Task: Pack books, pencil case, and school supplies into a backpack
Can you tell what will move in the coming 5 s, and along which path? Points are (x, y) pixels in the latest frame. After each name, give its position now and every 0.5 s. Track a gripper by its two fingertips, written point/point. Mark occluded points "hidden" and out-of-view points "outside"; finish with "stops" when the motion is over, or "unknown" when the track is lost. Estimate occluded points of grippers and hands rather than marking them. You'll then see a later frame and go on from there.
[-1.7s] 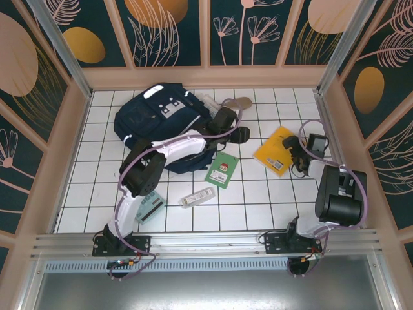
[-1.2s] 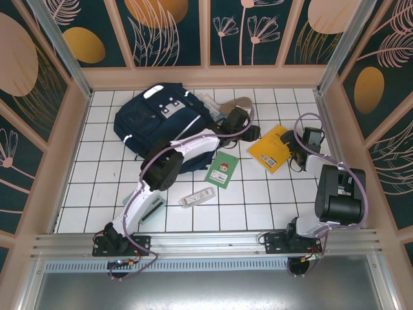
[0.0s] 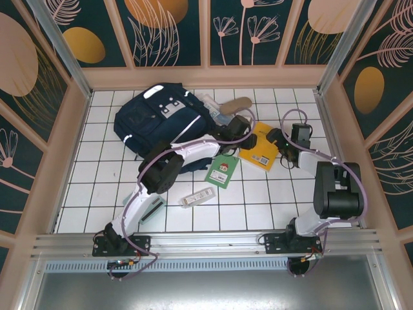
yellow book: (261, 146) (262, 146) (261, 146) (259, 143) (255, 139) (255, 134) (258, 134) (260, 135) (262, 135) (267, 126) (267, 125)
left gripper: (252, 141)/(250, 145) (251, 141)/(249, 145) (250, 142)/(248, 145) (246, 139)/(245, 143) (244, 136)/(242, 140) (242, 134)/(241, 138) (244, 135)/(243, 139) (246, 136)/(245, 139) (239, 136)/(238, 139) (206, 139)/(203, 141) (202, 151)/(198, 152)
right gripper: (269, 135)/(268, 138) (268, 142)/(267, 145) (266, 142)/(265, 146) (261, 138)/(263, 143) (260, 133)/(264, 139) (262, 125)/(265, 132) (258, 129)/(262, 136) (256, 134)/(260, 139) (263, 139)/(264, 142) (265, 132)/(266, 136) (265, 133)/(266, 136)

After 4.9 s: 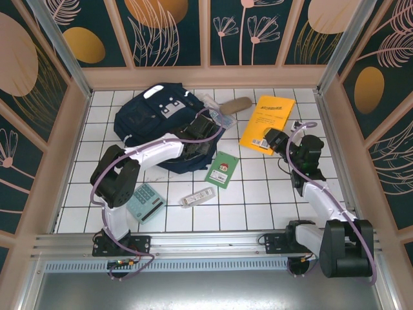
yellow book: (267, 125) (267, 127) (260, 128) (233, 132) (200, 132) (186, 129) (172, 126) stops
left gripper: (201, 150)/(197, 151) (206, 154)/(200, 154) (201, 147)/(199, 148) (200, 131)/(198, 132) (195, 122)/(193, 124) (193, 121)/(191, 122) stops
right gripper: (265, 132)/(266, 136) (265, 134)/(265, 138) (260, 135)/(260, 138) (235, 138)/(236, 141) (204, 136)/(205, 139) (193, 132)/(193, 136) (181, 129)/(182, 132) (179, 128)/(180, 132) (180, 129)/(181, 133) stops

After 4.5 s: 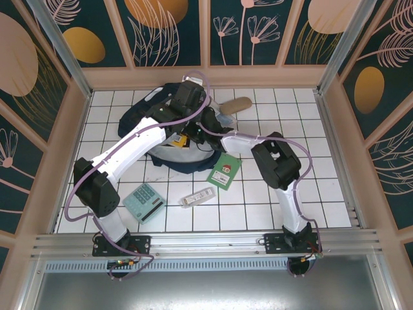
yellow book: (174, 128) (173, 128) (172, 127) (165, 125) hidden hidden hidden hidden hidden hidden hidden
left gripper: (192, 119)/(189, 120) (192, 119)/(189, 120) (192, 119)/(189, 120) (191, 118)/(188, 119) (194, 119)/(192, 120) (194, 116)/(191, 117) (192, 112)/(189, 113) (190, 110)/(187, 112) stops
right gripper: (181, 129)/(183, 134) (180, 131)/(181, 135) (179, 133)/(180, 137) (174, 133)/(176, 137) (178, 132)/(179, 136) (198, 135)/(199, 139) (223, 138)/(222, 142) (224, 135)/(223, 139) (220, 127)/(219, 131) (218, 126)/(217, 130) (223, 129)/(223, 132)

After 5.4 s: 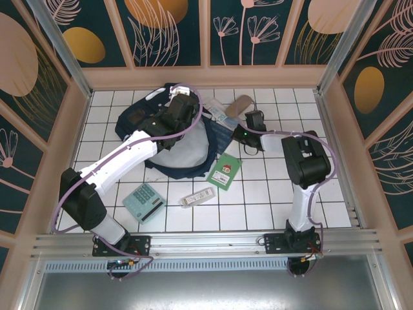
dark blue book: (216, 134) (234, 138) (246, 142) (250, 143) (250, 143) (250, 143) (250, 143) (250, 143) (252, 143) (256, 143) (260, 143)
brown oblong case: (239, 107) (251, 108) stops
clear stationery pouch: (224, 115) (245, 121) (252, 121) stops
left gripper: (189, 110)/(187, 112) (189, 110)/(187, 112) (190, 110)/(187, 112) (200, 107)/(197, 111) (211, 107)/(209, 114) (227, 120)/(225, 125) (240, 130)/(238, 134) (243, 133)/(241, 137) (243, 139)/(241, 143) (246, 146)/(244, 150) (249, 154)/(247, 158)
right gripper: (234, 134)/(233, 137) (254, 141)/(252, 144) (266, 145)/(265, 148) (269, 144)/(268, 147) (262, 140)/(261, 143) (258, 146)/(257, 149) (256, 152)/(255, 155) (255, 152)/(254, 156) (257, 148)/(257, 152) (264, 139)/(263, 143) (270, 130)/(269, 134)

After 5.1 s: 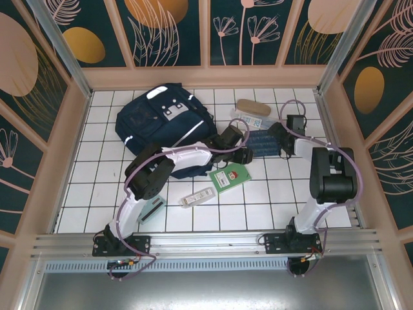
left gripper: (249, 155)/(248, 160) (249, 140)/(248, 144) (249, 133)/(247, 137) (249, 139)/(248, 144) (251, 141)/(250, 146) (251, 140)/(249, 145) (247, 139)/(246, 144) (251, 142)/(250, 147) stops
right gripper: (271, 129)/(270, 132) (263, 139)/(262, 142) (262, 140)/(261, 144) (267, 134)/(266, 138) (267, 137)/(267, 141) (264, 139)/(265, 143) (261, 137)/(265, 142) (261, 130)/(266, 136) (260, 138)/(265, 142) (267, 134)/(270, 139) (267, 135)/(271, 139)

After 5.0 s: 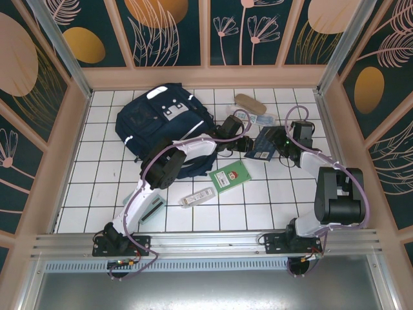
dark blue book: (265, 143) (267, 137) (268, 132) (267, 133) (266, 133) (265, 132) (234, 139) (202, 134) (179, 129) (174, 127) (175, 128)
left gripper: (252, 143)/(251, 147) (242, 138)/(239, 142) (220, 139)/(215, 141) (210, 154)/(203, 153) (211, 157)/(204, 155) (208, 158)/(206, 158) (203, 139)/(200, 140) (193, 121)/(191, 122) (191, 118)/(189, 120) stops
right gripper: (267, 135)/(271, 139) (271, 136)/(273, 139) (272, 131)/(272, 135) (271, 133)/(272, 136) (271, 133)/(271, 136) (270, 133)/(270, 136) (241, 137)/(242, 141) (209, 132)/(210, 135) (190, 124)/(190, 128) (184, 124)/(185, 129) (185, 127)/(187, 132)

